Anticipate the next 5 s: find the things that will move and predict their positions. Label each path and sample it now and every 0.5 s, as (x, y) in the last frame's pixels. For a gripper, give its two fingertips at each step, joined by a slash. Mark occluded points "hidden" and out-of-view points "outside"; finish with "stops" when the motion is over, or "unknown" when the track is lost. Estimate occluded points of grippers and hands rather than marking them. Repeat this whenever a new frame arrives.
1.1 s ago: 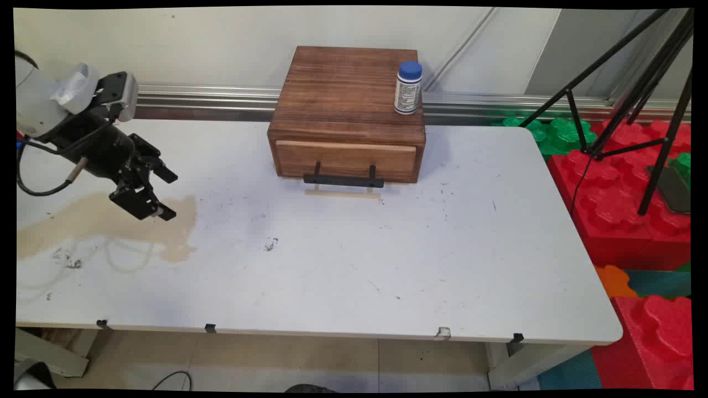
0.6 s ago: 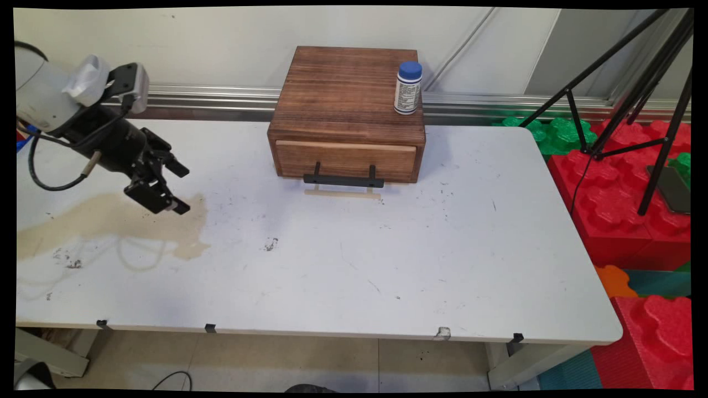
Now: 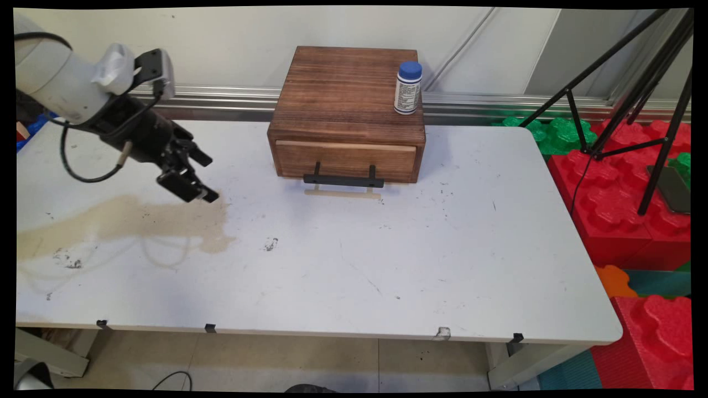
black robot gripper: (216, 198)/(210, 161) (243, 191)/(234, 156) (270, 184)/(258, 150) (295, 179)/(280, 146) (311, 185)/(297, 150) (326, 191)/(312, 158) (340, 198)/(328, 166) (349, 205)/(337, 172) (350, 211)/(340, 177) (348, 217)/(339, 183) (346, 230)/(337, 194)

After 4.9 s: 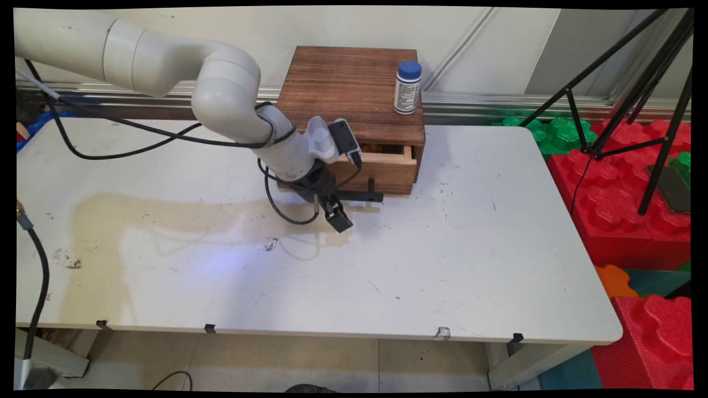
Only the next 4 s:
wooden drawer with black handle: (347, 135) (347, 143) (346, 152) (346, 162) (345, 171) (344, 181) (343, 191) (342, 201) (342, 207)
blue box: hidden hidden hidden hidden hidden (330, 172) (328, 181) (327, 189) (326, 195)
orange and black toy: hidden (371, 163) (371, 173) (371, 185) (371, 196) (371, 207) (371, 219) (371, 231) (371, 238)
black robot gripper: (346, 228)/(337, 192) (344, 242)/(335, 205) (342, 258)/(333, 218) (338, 273)/(330, 232) (333, 289)/(326, 247) (328, 305)/(323, 261) (322, 323)/(318, 276) (317, 340)/(313, 291) (313, 350)/(310, 300)

